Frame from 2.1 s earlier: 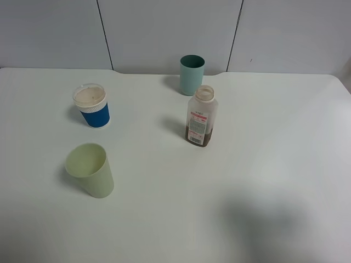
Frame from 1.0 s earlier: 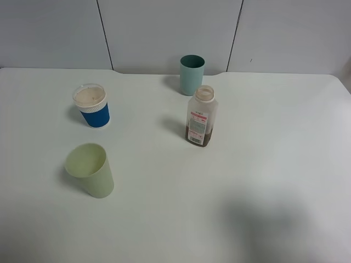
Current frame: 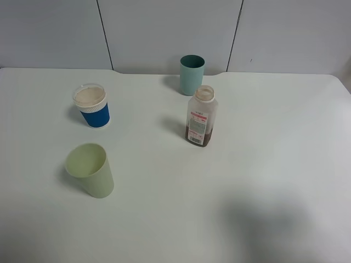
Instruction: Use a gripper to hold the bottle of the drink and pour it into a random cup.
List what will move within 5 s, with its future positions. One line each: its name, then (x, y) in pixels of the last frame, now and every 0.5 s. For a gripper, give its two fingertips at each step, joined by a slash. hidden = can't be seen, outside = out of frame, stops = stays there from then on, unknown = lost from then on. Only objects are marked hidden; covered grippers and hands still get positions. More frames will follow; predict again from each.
black robot gripper: outside outside outside outside (297, 107)/(303, 100) (266, 119)/(272, 113) (236, 131)/(242, 126) (211, 140)/(217, 137) (209, 142)/(215, 138) (210, 143)/(216, 139) (210, 144)/(218, 139)

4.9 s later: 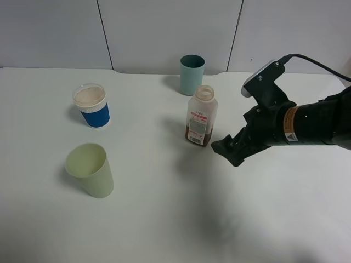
clear plastic drink bottle: (201, 117) (201, 117) (201, 117) (201, 117) (201, 117) (200, 117) (208, 107) (227, 84) (258, 57) (276, 43) (268, 39)
black robot gripper: (211, 145)/(217, 141) (206, 143)/(222, 127) (202, 141)/(226, 113) (191, 139)/(214, 111) (186, 136)/(206, 113) (192, 127)/(205, 115) (199, 117)/(212, 106) (217, 95)/(230, 85) (250, 60)/(263, 56) (267, 43)/(283, 41) (258, 42)/(274, 39)

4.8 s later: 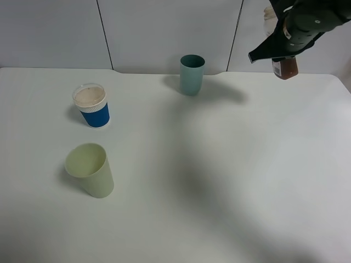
clear plastic drink bottle: (280, 42) (255, 37) (238, 35) (229, 39) (219, 42) (219, 41) (221, 40) (225, 35) (231, 30) stops
black robot gripper: (268, 43)/(286, 41) (246, 42)/(260, 36) (232, 43)/(243, 34) (226, 47)/(235, 35) (217, 49)/(225, 37) (219, 48)/(224, 35) (221, 48)/(226, 33) (226, 42)/(229, 28) (232, 38)/(234, 23) (232, 37)/(234, 22) (230, 36)/(231, 21)

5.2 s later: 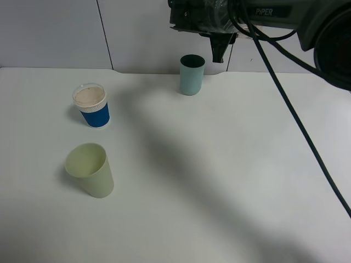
black robot gripper: (228, 35)/(229, 19) (228, 34)/(229, 19) (228, 33)/(228, 18) (228, 32)/(228, 17) (229, 32)/(228, 16) (230, 31)/(227, 16) (230, 30)/(227, 15) stops

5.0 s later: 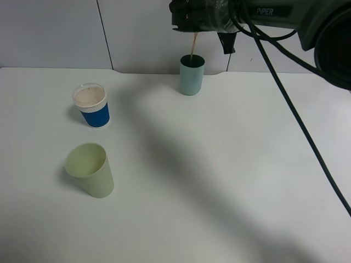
clear plastic drink bottle: (227, 20) (227, 18) (228, 17) (228, 15) (230, 17) (239, 18) (235, 6) (210, 12) (171, 30) (151, 57) (160, 86)
black robot gripper: (232, 28)/(227, 13) (233, 25)/(226, 11) (234, 24)/(226, 10) (234, 22)/(225, 9) (228, 25)/(233, 11) (233, 26)/(245, 16) outside outside (145, 35)/(162, 33) (142, 63)/(158, 56) (153, 97)/(168, 86)

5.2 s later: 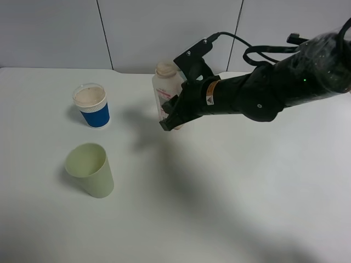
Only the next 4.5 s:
clear plastic drink bottle: (169, 96) (183, 102) (193, 109) (200, 113) (200, 112) (199, 112) stops
black robot gripper: (162, 107)/(177, 95) (172, 114)/(188, 103) (183, 119)/(198, 108) (190, 122)/(206, 111) (189, 120)/(205, 110) (190, 116)/(207, 107) (190, 112)/(208, 104) (190, 109)/(210, 100) (208, 59)/(238, 54) (280, 21)/(306, 15)

